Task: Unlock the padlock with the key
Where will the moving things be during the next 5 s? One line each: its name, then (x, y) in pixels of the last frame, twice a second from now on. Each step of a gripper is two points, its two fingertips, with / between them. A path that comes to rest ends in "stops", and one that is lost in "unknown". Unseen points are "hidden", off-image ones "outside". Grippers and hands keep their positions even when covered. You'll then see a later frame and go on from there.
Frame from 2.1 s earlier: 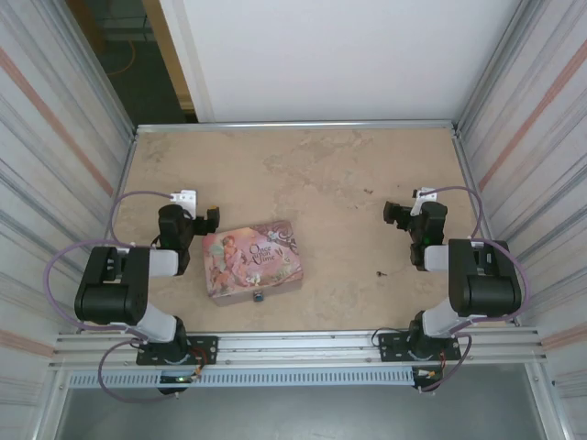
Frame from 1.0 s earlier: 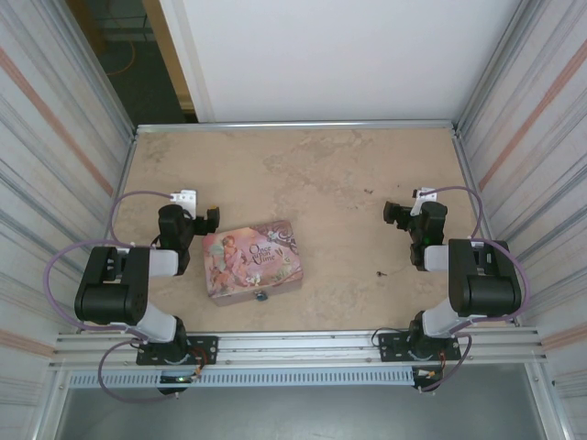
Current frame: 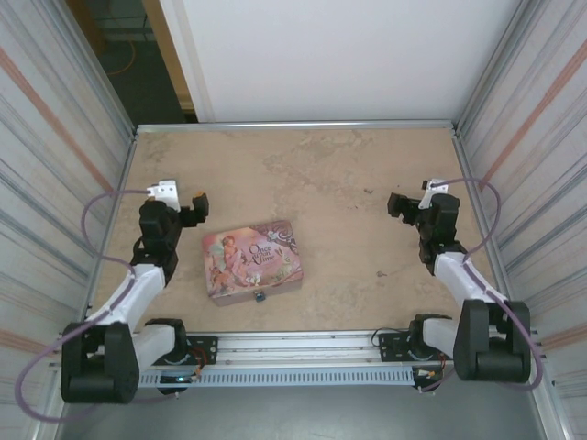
pink storybook box: (252, 262) (252, 262) (252, 262) (255, 260) (268, 246) (283, 232) (296, 219) stops
small blue padlock: (260, 296) (260, 296) (260, 296) (262, 293) (268, 280) (277, 263) (283, 246) stops
robot's left gripper: (167, 196)/(200, 194) (169, 228)/(198, 215) (190, 257)/(214, 242) (210, 266)/(233, 252) (227, 255)/(253, 244) (247, 219)/(272, 210) (262, 200)/(286, 192) (249, 189)/(273, 181) (233, 210)/(257, 204) (222, 218)/(248, 211) (221, 220)/(246, 213)
robot's right gripper: (396, 195)/(427, 200) (354, 211)/(379, 215) (306, 242)/(331, 242) (283, 253)/(307, 253) (286, 249)/(311, 249) (299, 239)/(325, 242) (310, 227)/(335, 233) (330, 217)/(358, 224) (363, 249)/(384, 252) (374, 270)/(387, 271) (375, 271)/(384, 272)

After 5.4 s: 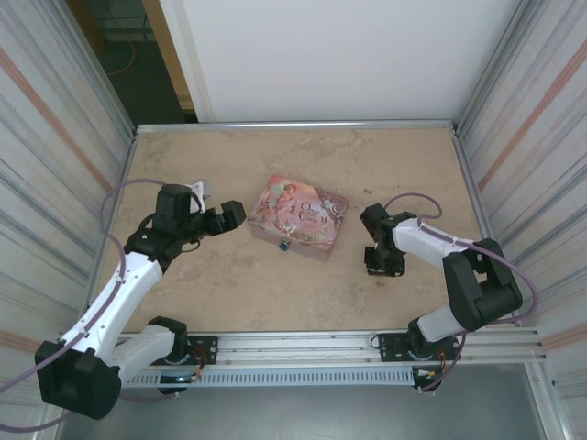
robot's left gripper: (218, 219)/(244, 212) (212, 222)/(238, 213) (214, 222)/(239, 213) (225, 223)/(246, 215) (256, 225)/(273, 221) (299, 231)/(310, 229) (318, 236)/(325, 235) (322, 238)/(326, 238) (322, 232)/(322, 232) (286, 193)/(286, 193) (280, 188)/(280, 189)
robot's right gripper: (376, 273)/(382, 273) (378, 272)/(378, 272) (361, 248)/(361, 248) (324, 245)/(325, 245) (324, 246)/(324, 245) (325, 249)/(325, 248) (323, 250)/(323, 250) (324, 247)/(324, 247) (324, 251)/(326, 237) (331, 205)/(346, 194) (304, 208)/(309, 201)

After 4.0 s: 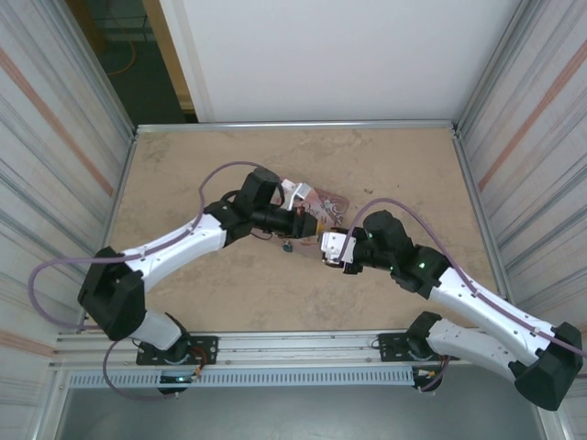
small key: hidden hidden hidden (284, 198) (284, 197) (284, 199) (291, 204) (302, 210) (306, 220) (309, 228) (305, 230)
robot's left gripper: (322, 231)/(322, 231) (285, 193)/(285, 193) (280, 188)/(280, 189) (282, 190)/(282, 190) (284, 190)/(284, 190) (284, 190)/(284, 191) (262, 191)/(272, 200) (249, 224)/(265, 231) (254, 240)/(270, 245) (259, 241)/(275, 247) (260, 245)/(276, 250)
robot's right gripper: (324, 251)/(326, 237) (331, 204)/(346, 194) (304, 208)/(309, 201) (286, 205)/(289, 199) (286, 202)/(287, 200) (286, 200)/(286, 200) (293, 209)/(294, 209) (306, 210)/(306, 210) (306, 223)/(307, 223) (311, 228)/(311, 228) (308, 230)/(308, 230)

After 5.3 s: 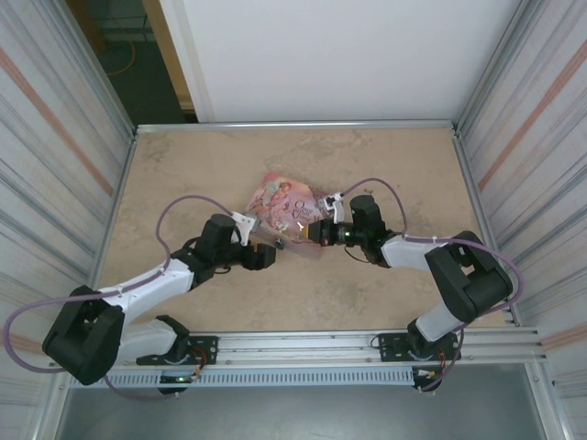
small key: (301, 231) (299, 231) (299, 230) (299, 230) (299, 230) (298, 230) (298, 232) (306, 232) (318, 244) (318, 255) (311, 257)
robot's left gripper: (260, 247)/(276, 253) (264, 245)/(280, 252) (268, 245)/(284, 252) (272, 243)/(284, 249) (275, 242)/(285, 247) (278, 244)/(285, 247) (278, 247)/(284, 250) (280, 247)/(285, 248) (284, 243)/(290, 243) (288, 243)/(293, 242) (289, 243)/(294, 241)
robot's right gripper: (303, 231)/(303, 231) (302, 231)/(302, 231) (301, 231)/(301, 231) (301, 231)/(301, 231) (301, 230)/(301, 230) (301, 230)/(301, 230) (300, 231)/(300, 231) (307, 230)/(307, 230) (322, 243)/(322, 243) (319, 264)/(319, 264) (309, 263)/(309, 262)

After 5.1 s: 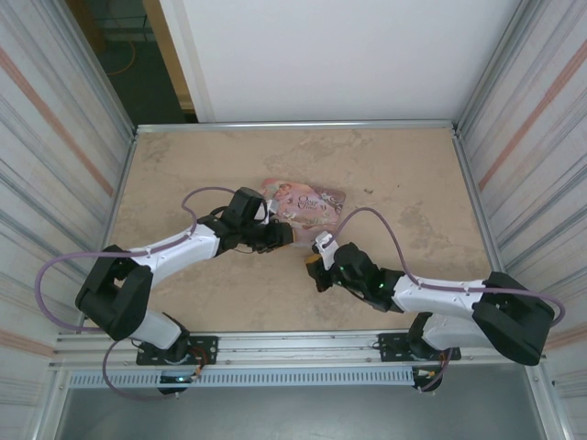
pink storybook box: (300, 214) (300, 214) (300, 214) (299, 214) (298, 213) (296, 209) (293, 207) (291, 207) stops
small key: (308, 256) (303, 252) (300, 248) (298, 247) (297, 244) (295, 239) (293, 239) (292, 242) (292, 244) stops
robot's left gripper: (290, 243)/(295, 241) (290, 244)/(295, 242) (289, 246)/(294, 244) (289, 246)/(294, 244) (289, 245)/(294, 243) (290, 241)/(295, 239) (287, 240)/(292, 238) (286, 244)/(291, 242) (283, 250)/(293, 245) (271, 243)/(282, 238) (257, 248)/(267, 241)
robot's right gripper: (306, 261)/(307, 261) (303, 257)/(303, 257) (299, 251)/(299, 251) (297, 250)/(297, 249) (296, 248)/(297, 248) (294, 242)/(295, 242) (292, 241)/(292, 241) (291, 245)/(291, 245) (292, 250)/(292, 249) stops

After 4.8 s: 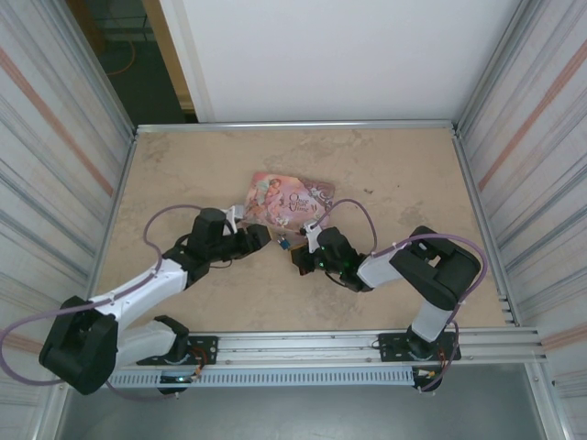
small key: (290, 247) (288, 247) (287, 247) (285, 247) (285, 247) (284, 246) (284, 246) (284, 245) (283, 246) (282, 248) (279, 253)
robot's left gripper: (261, 242)/(272, 236) (258, 250)/(267, 242) (261, 247)/(267, 238) (264, 246)/(269, 238) (267, 248)/(271, 239) (274, 247)/(278, 238) (281, 244)/(283, 239) (282, 242)/(283, 240) (282, 242)/(283, 241) (279, 245)/(280, 244) (275, 248)/(276, 247)
robot's right gripper: (290, 251)/(291, 251) (289, 251)/(289, 251) (287, 251)/(288, 251) (285, 249)/(285, 249) (284, 249)/(284, 249) (284, 249)/(284, 249) (284, 247)/(284, 247) (284, 247)/(285, 247) (283, 244)/(288, 245) (292, 241)/(304, 240) (294, 232)/(318, 226)

